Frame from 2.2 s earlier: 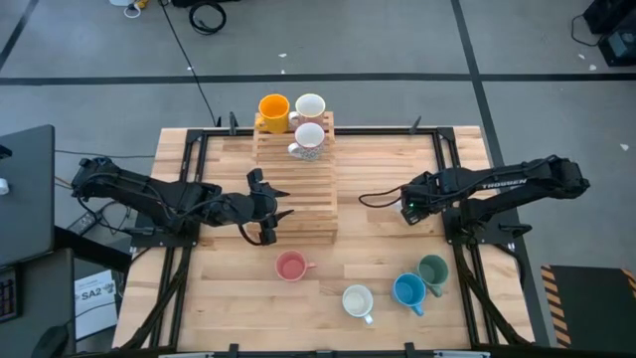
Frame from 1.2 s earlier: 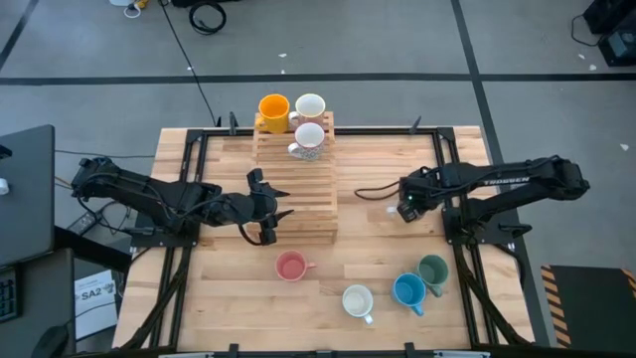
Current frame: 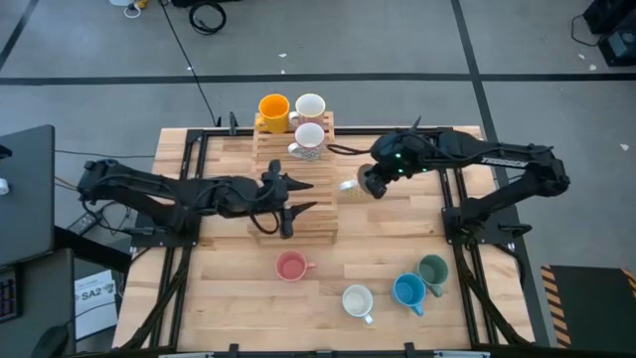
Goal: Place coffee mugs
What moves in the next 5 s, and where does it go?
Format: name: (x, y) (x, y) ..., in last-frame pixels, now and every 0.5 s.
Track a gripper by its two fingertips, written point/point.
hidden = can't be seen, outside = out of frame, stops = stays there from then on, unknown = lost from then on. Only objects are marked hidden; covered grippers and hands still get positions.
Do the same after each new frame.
white mug with yellow pattern: (362, 182) (342, 183) (336, 183) (334, 183) (332, 182) (332, 182) (332, 182) (332, 182) (332, 182) (333, 182) (329, 174)
robot's left gripper: (313, 187)/(317, 201) (319, 180)/(323, 194) (318, 181)/(322, 195) (318, 183)/(321, 196) (317, 183)/(320, 192) (318, 186)/(319, 190) (318, 185)/(319, 190) (318, 185)/(319, 190) (318, 185)/(319, 189) (318, 185)/(319, 189) (314, 176)/(316, 180)
robot's right gripper: (365, 175)/(366, 174) (343, 174)/(343, 174) (338, 177)/(339, 176) (335, 175)/(336, 174) (333, 176)/(334, 175) (334, 176)/(334, 175) (333, 177)/(335, 174) (332, 180)/(335, 176) (331, 181)/(335, 175) (335, 175)/(339, 170) (356, 158)/(360, 152)

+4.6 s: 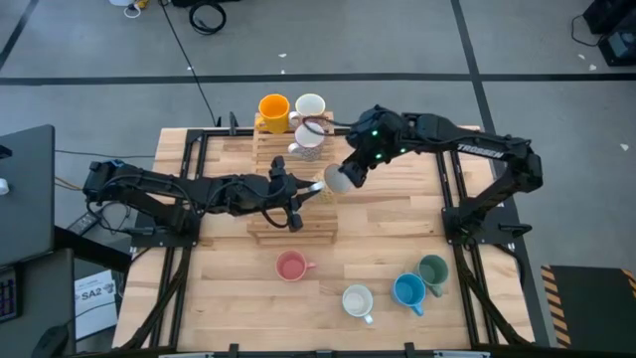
white mug with yellow pattern: (333, 182) (328, 172) (326, 166) (328, 164) (333, 173) (335, 176) (334, 175) (332, 173) stops
robot's left gripper: (318, 185)/(319, 189) (313, 174)/(316, 178) (315, 164)/(318, 167) (318, 165)/(320, 168) (322, 175)/(324, 179) (322, 179)/(324, 183) (322, 178)/(324, 182) (318, 174)/(321, 178) (314, 176)/(316, 180) (310, 177)/(313, 182) (307, 173)/(313, 185)
robot's right gripper: (339, 171)/(342, 166) (357, 155)/(362, 149) (353, 160)/(357, 153) (353, 159)/(357, 153) (347, 157)/(351, 151) (342, 164)/(345, 159) (338, 167)/(341, 163) (336, 164)/(336, 163) stops

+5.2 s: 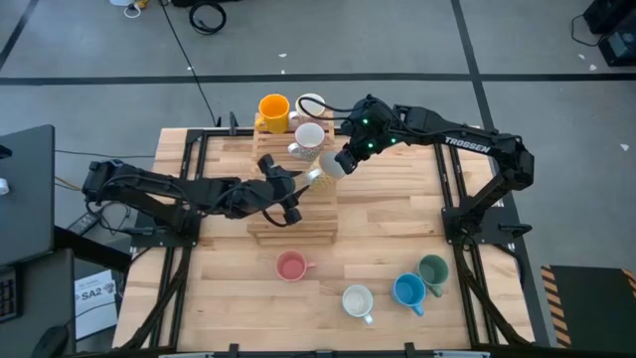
white mug with yellow pattern: (328, 169) (327, 168) (327, 167) (328, 166) (328, 166) (327, 166) (324, 166) (320, 166) (316, 166) stops

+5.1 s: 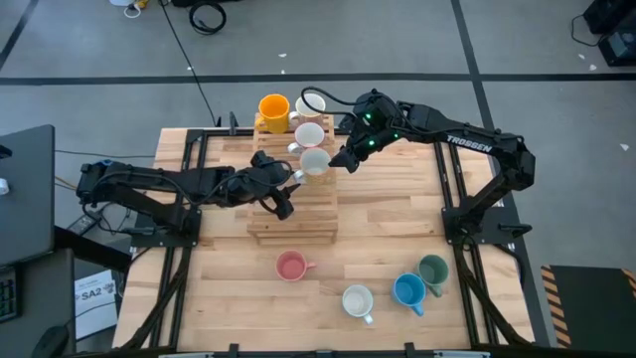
blue mug: (408, 291) (408, 291) (408, 291) (408, 291) (408, 291) (408, 291) (407, 291) (405, 290) (400, 285) (387, 270) (363, 235)
robot's left gripper: (294, 173)/(300, 184) (288, 169)/(294, 181) (274, 189)/(279, 203) (274, 202)/(278, 216) (274, 202)/(278, 216) (274, 202)/(278, 216) (274, 202)/(278, 216) (274, 202)/(278, 216) (274, 202)/(278, 216) (274, 202)/(278, 216) (290, 205)/(293, 220)
robot's right gripper: (329, 166)/(331, 163) (351, 169)/(353, 164) (373, 220)/(373, 213) (381, 262)/(379, 254) (399, 277)/(397, 269) (405, 281)/(403, 274) (402, 280)/(400, 273) (400, 276)/(399, 274) (396, 271)/(396, 271) (389, 258)/(389, 257) (371, 218)/(371, 217)

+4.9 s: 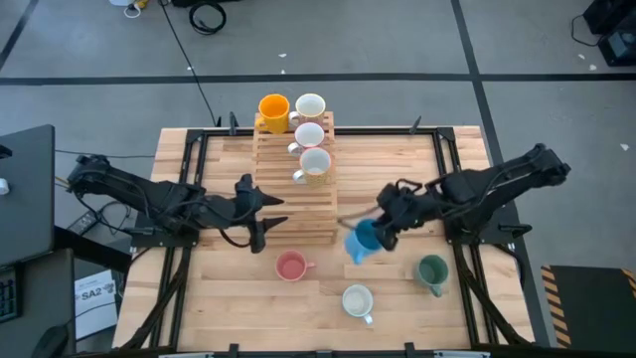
blue mug: (365, 240) (354, 215) (347, 209) (344, 203) (342, 199) (342, 199) (342, 200) (342, 200) (342, 200) (338, 199) (330, 196)
robot's left gripper: (284, 203)/(288, 217) (316, 216)/(317, 233) (327, 211)/(331, 227) (328, 205)/(332, 220) (328, 200)/(333, 215) (329, 203)/(332, 211) (330, 204)/(331, 207) (329, 203)/(330, 206) (329, 203)/(330, 207) (327, 205)/(328, 208) (323, 207)/(324, 210)
robot's right gripper: (373, 224)/(373, 224) (367, 205)/(367, 205) (359, 200)/(359, 199) (359, 194)/(359, 194) (356, 191)/(356, 191) (356, 192)/(356, 192) (356, 197)/(356, 196) (356, 198)/(357, 198) (355, 199)/(358, 198) (354, 205)/(359, 202) (354, 206)/(358, 202)

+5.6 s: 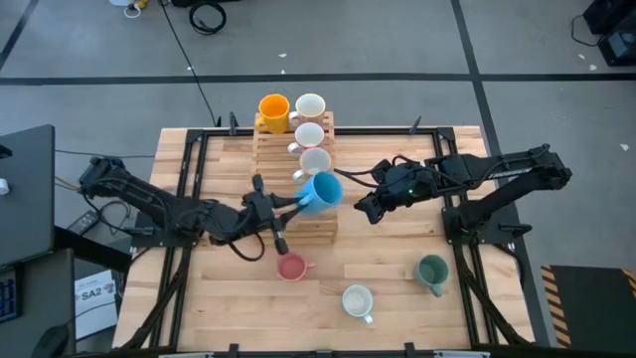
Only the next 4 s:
blue mug: (320, 192) (285, 164) (259, 153) (261, 151) stops
robot's left gripper: (305, 200)/(307, 203) (270, 172)/(271, 175) (243, 157)/(245, 160) (243, 159)/(244, 162) (247, 161)/(248, 164) (248, 152)/(249, 155) (245, 154)/(246, 156) (246, 156)/(247, 159) (250, 157)/(251, 160)

